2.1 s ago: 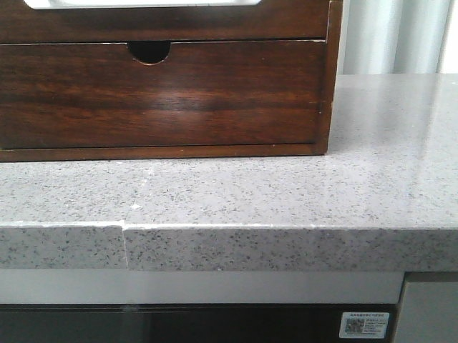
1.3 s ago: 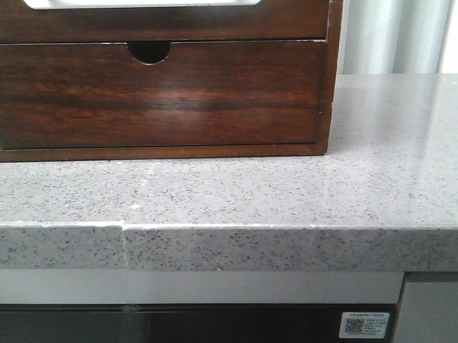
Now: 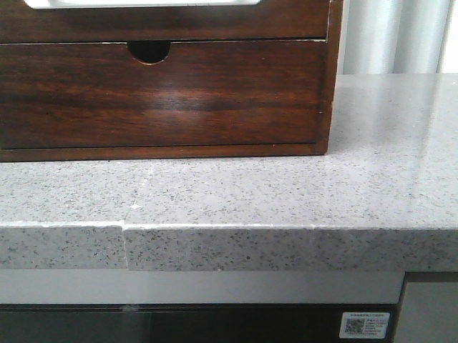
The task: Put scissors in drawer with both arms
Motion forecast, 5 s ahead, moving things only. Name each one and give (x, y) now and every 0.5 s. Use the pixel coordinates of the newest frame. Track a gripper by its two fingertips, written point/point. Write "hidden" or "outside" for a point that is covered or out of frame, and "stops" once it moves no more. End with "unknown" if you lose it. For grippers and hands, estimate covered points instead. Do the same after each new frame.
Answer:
dark wooden drawer with white handle: (162, 20) (162, 20) (162, 20) (162, 20) (162, 20) (162, 20) (162, 20) (165, 21) (174, 23) (183, 25) (191, 24)
left gripper: outside outside outside outside outside outside (52, 36)/(48, 28) (83, 35)/(78, 27) outside outside outside

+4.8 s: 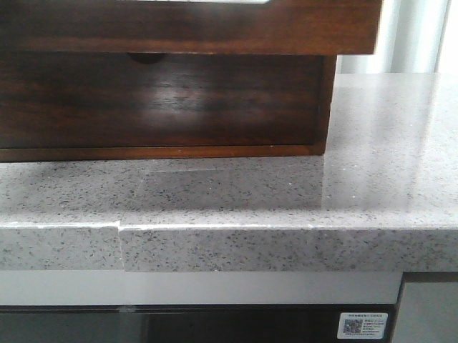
dark wooden drawer with white handle: (189, 26) (194, 21) (198, 27) (199, 41) stops

